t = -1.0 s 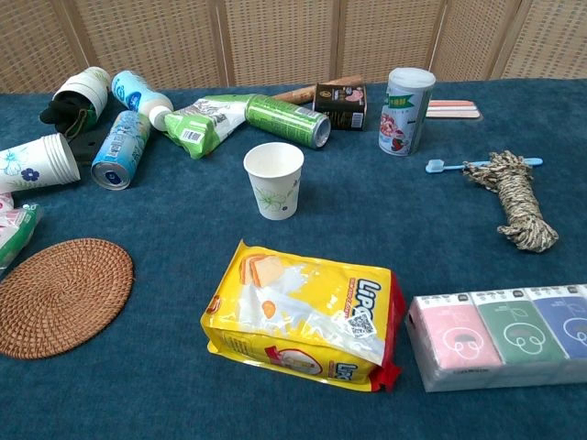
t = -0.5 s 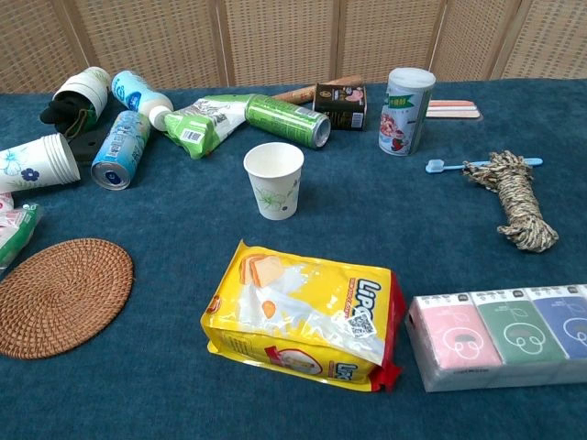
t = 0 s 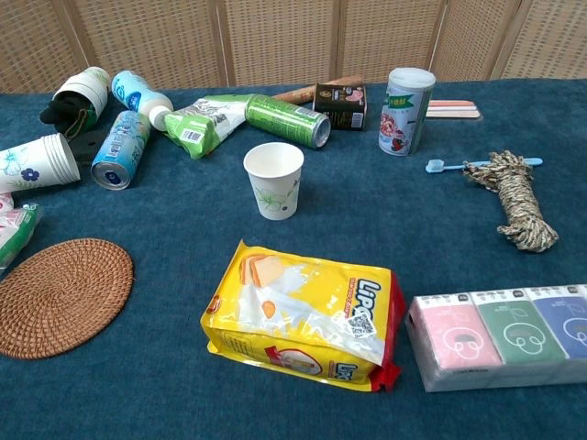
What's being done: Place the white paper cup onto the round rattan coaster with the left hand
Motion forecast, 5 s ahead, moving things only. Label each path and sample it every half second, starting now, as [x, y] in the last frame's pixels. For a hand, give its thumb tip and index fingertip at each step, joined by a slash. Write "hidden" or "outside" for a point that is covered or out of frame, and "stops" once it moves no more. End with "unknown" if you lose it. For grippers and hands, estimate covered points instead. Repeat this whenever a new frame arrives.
white floral paper cup: [274, 179] [274, 179] [274, 179] [274, 179] [274, 179] [274, 179] [274, 179] [270, 181] [262, 181] [258, 173] [201, 164]
left robot hand: outside [61, 159]/[109, 89] [127, 170]/[177, 97] [218, 186]/[259, 115] [269, 190]/[301, 120] [278, 200]/[309, 136] [279, 206]/[307, 151] [280, 200]/[297, 163] [268, 193]/[284, 162] [262, 183]/[279, 153] [201, 172]/[230, 145]

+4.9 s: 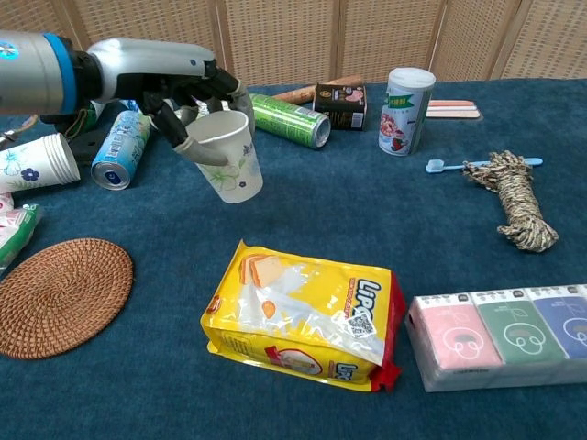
white floral paper cup: [226, 155] [103, 200] [38, 240] [25, 255] [36, 252] [37, 258] [43, 258] stops
left robot hand: [227, 161]/[251, 134] [98, 214]/[146, 188] [28, 256]/[77, 230] [18, 274]/[66, 247] [31, 273]/[81, 243] [27, 279]/[81, 247] [22, 284]/[106, 224] [31, 253]/[105, 182] [11, 147]/[63, 67] outside outside

